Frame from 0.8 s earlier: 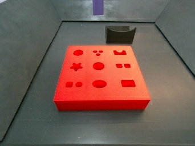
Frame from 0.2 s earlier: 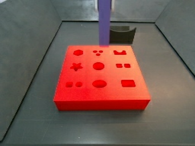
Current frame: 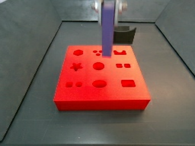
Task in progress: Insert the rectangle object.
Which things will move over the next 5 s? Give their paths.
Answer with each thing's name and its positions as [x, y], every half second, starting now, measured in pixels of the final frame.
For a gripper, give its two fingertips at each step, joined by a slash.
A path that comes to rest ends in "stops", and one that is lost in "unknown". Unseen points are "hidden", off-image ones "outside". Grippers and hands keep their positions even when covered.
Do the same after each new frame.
purple rectangular block: [108, 32] [115, 48] [116, 56] [120, 61] [128, 61] [135, 61] [137, 63] [135, 65] [133, 67] [131, 69] [131, 75]
gripper: [117, 22]/[98, 22] [124, 42]/[107, 39] [123, 54]/[110, 48] [124, 59]/[114, 51] [130, 59]/[123, 50] [141, 59]/[136, 50] [139, 62]/[136, 52] [138, 65]/[135, 54] [135, 67]/[133, 56] [134, 69]/[131, 59] [133, 74]/[130, 64]

